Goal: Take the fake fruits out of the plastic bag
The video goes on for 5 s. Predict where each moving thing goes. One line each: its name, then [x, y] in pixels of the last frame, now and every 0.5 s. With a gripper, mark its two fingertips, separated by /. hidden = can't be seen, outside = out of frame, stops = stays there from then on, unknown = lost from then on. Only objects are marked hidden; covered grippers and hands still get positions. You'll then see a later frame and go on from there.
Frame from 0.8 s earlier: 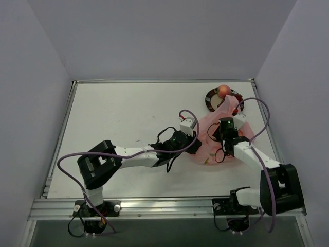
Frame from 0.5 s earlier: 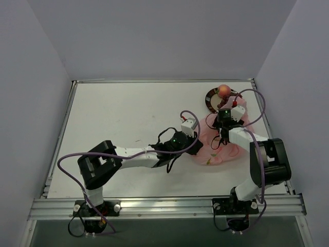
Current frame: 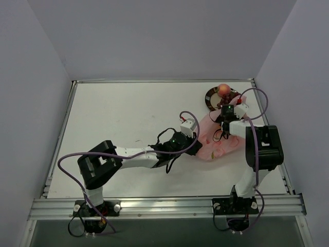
pink plastic bag: [221, 134] [225, 136] [224, 139] [218, 143] [216, 143] [217, 142] [216, 144] [216, 145] [217, 145] [229, 146] [229, 147]
yellow fake mango: hidden [219, 136] [216, 138] [217, 108] [218, 93] [218, 97] [216, 98] stops
robot's left gripper: [203, 145]/[203, 145] [202, 146]/[202, 146] [199, 144]/[199, 144] [196, 143]/[196, 143] [185, 146]/[185, 146] [194, 148]/[194, 148] [197, 152]/[197, 152] [195, 152]/[195, 152] [194, 151]/[194, 151] [208, 141]/[208, 141] [201, 137]/[215, 149]
robot's right gripper: [222, 121]/[229, 126] [216, 128]/[224, 133] [207, 142]/[214, 147] [203, 123]/[210, 126] [212, 94]/[222, 97] [213, 91]/[222, 91] [210, 100]/[219, 99] [206, 99]/[219, 97] [204, 96]/[219, 96] [220, 81]/[239, 87] [232, 95]/[249, 103]

